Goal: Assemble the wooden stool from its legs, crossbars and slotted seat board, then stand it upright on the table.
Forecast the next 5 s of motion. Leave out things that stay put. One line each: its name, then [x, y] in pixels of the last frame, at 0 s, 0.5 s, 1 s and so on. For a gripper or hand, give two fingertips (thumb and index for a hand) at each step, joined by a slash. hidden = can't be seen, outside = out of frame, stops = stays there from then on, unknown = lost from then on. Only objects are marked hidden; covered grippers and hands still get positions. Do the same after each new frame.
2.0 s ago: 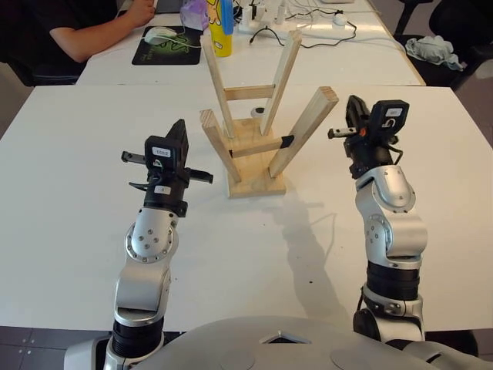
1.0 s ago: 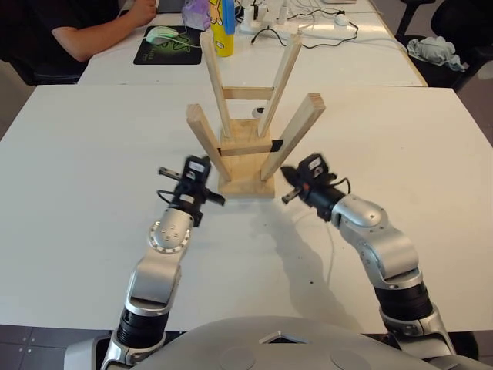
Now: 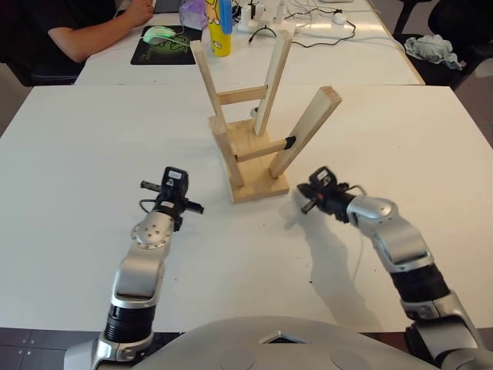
wooden stool: [256, 129] [251, 130] [246, 130] [257, 143] [277, 150] [277, 150] [276, 150] [272, 153] [269, 158] [267, 167] [267, 168]
left gripper: [180, 173]/[183, 174] [209, 189]/[211, 190] [239, 204]/[240, 207] [221, 194]/[223, 197] [220, 188]/[221, 190] [218, 190]/[220, 193] [218, 198]/[220, 200] [214, 201]/[216, 203] [208, 201]/[210, 203] [205, 207]/[206, 210] [199, 209]/[201, 211]
right gripper: [297, 187]/[299, 184] [283, 160]/[284, 157] [268, 133]/[269, 130] [243, 164]/[243, 161] [246, 161]/[248, 158] outside [348, 186]/[350, 183] [334, 190]/[335, 187] [315, 199]/[316, 195] [315, 206]/[316, 203] [319, 206]/[320, 203]

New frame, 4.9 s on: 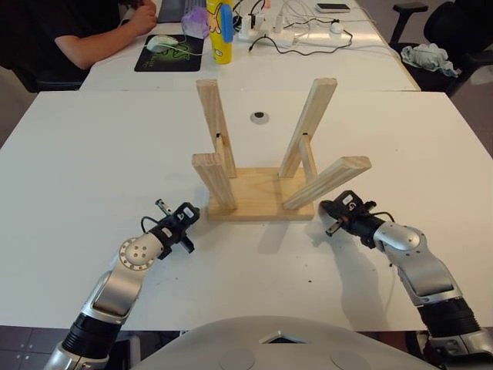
wooden stool: [267, 167] [267, 173] [269, 147] [260, 150] [260, 150] [262, 131] [263, 112] [265, 92] [277, 119] [277, 119] [265, 116]
left gripper: [198, 207]/[200, 210] [204, 214]/[205, 216] [201, 183]/[203, 186] [198, 177]/[200, 179] [184, 190]/[186, 191] [186, 164]/[189, 165] [188, 137]/[191, 138] [190, 111]/[193, 112] [203, 79]/[206, 80] [220, 138]/[223, 139] [221, 143]/[224, 145]
right gripper: [320, 204]/[321, 201] [315, 215]/[315, 211] [325, 198]/[326, 193] [324, 177]/[325, 173] [336, 186]/[338, 185] [333, 163]/[335, 163] [330, 141]/[332, 140] [327, 119]/[330, 118] [310, 74]/[313, 73] [327, 117]/[330, 116] [287, 143]/[290, 142]
person's hand: [148, 7]/[155, 12] [143, 7]/[152, 8] [138, 2]/[149, 3] [139, 2]/[149, 2] [139, 2]/[150, 2] [139, 2]/[150, 2] [139, 2]/[149, 2] [139, 2]/[149, 2] [140, 2]/[151, 2] [140, 2]/[150, 2] [132, 1]/[142, 2]

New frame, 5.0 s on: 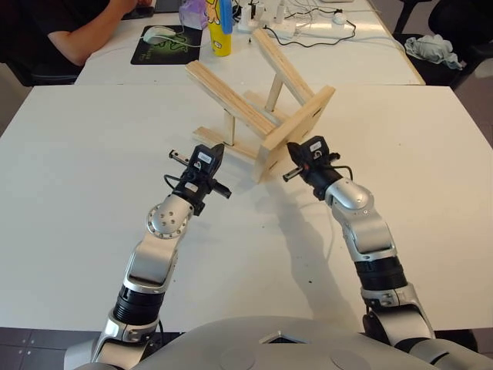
wooden stool: [265, 116] [263, 114] [262, 113] [260, 113] [260, 113] [261, 113] [264, 131] [267, 148] [270, 165] [274, 166] [276, 166]
left gripper: [221, 143]/[224, 145] [217, 148]/[225, 154] [213, 153]/[226, 163] [227, 153]/[242, 168] [234, 152]/[246, 164] [237, 155]/[247, 162] [229, 170]/[237, 179] [221, 185]/[227, 196] [213, 200]/[217, 214] stops
right gripper: [287, 143]/[290, 142] [278, 157]/[280, 155] [270, 171]/[271, 169] [267, 170]/[269, 168] [267, 168]/[268, 166] [269, 170]/[270, 167] [289, 179]/[291, 174] [308, 189]/[312, 180] [328, 198]/[334, 187] [336, 208]/[337, 196] [334, 205]/[339, 193]
person's hand: [132, 1]/[142, 2] [139, 1]/[148, 2] [145, 2]/[154, 2] stops

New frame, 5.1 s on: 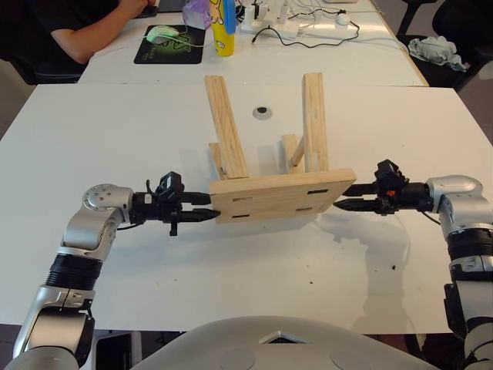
wooden stool: [276, 166] [276, 167] [273, 163] [274, 144] [277, 112] [252, 96] [225, 80] [237, 73] [221, 86] [215, 91] [216, 91]
left gripper: [216, 199]/[220, 214] [215, 199]/[220, 214] [214, 196]/[219, 210] [213, 174]/[218, 187] [206, 128]/[212, 140] [197, 113]/[204, 121] [185, 87]/[194, 90] [173, 47]/[179, 47] [140, 59]/[151, 64] [79, 49]/[114, 77] [119, 105]/[155, 126]
right gripper: [333, 203]/[339, 192] [327, 209]/[336, 198] [326, 204]/[334, 193] [331, 184]/[336, 176] [336, 154]/[341, 148] [343, 127]/[346, 122] [346, 107]/[348, 103] [342, 112]/[343, 109] [335, 118]/[336, 115] [317, 143]/[318, 141] [305, 145]/[307, 143]
person's hand: [146, 2]/[156, 2] [146, 2]/[155, 2] [145, 2]/[154, 2] [144, 2]/[153, 2] [144, 2]/[153, 2] [144, 2]/[153, 2] [144, 2]/[153, 2] [143, 2]/[153, 2] [144, 2]/[153, 2] [144, 2]/[153, 2] [151, 9]/[163, 11]

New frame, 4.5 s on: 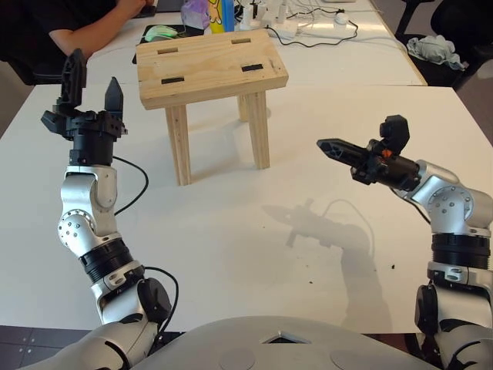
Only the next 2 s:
left gripper: [79, 49]/[114, 77] [119, 105]/[155, 126] [160, 161]/[195, 176] [180, 162]/[205, 171] [194, 148]/[206, 153]
right gripper: [317, 143]/[318, 141] [305, 145]/[307, 143] [294, 147]/[296, 145] [289, 148]/[291, 146] [286, 149]/[287, 147]
person's hand: [144, 2]/[153, 2] [151, 9]/[163, 11] [158, 16]/[173, 20] [159, 21]/[175, 25] [158, 25]/[175, 29]

